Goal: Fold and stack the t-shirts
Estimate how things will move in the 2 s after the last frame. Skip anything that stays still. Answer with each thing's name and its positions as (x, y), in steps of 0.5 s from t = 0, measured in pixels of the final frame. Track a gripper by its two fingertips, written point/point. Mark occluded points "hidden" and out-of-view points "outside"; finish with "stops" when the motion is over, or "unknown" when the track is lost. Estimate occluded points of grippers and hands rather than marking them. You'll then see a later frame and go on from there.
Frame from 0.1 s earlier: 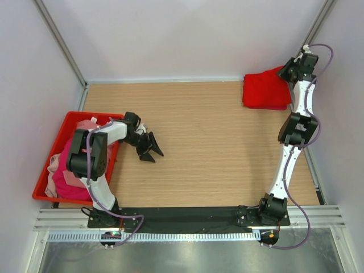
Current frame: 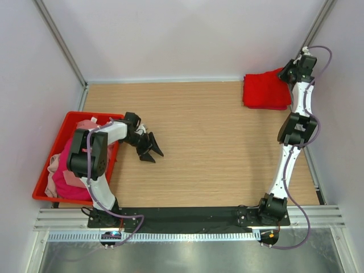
robot's left gripper: (156, 161)/(163, 155) (156, 158)/(163, 152) (152, 156)/(160, 151) (151, 159)/(159, 153) (150, 172)/(157, 165)
robot's right gripper: (276, 75)/(277, 76) (278, 79)/(289, 84) (267, 64)/(282, 68) (202, 126)/(216, 129) (213, 159)/(225, 165)

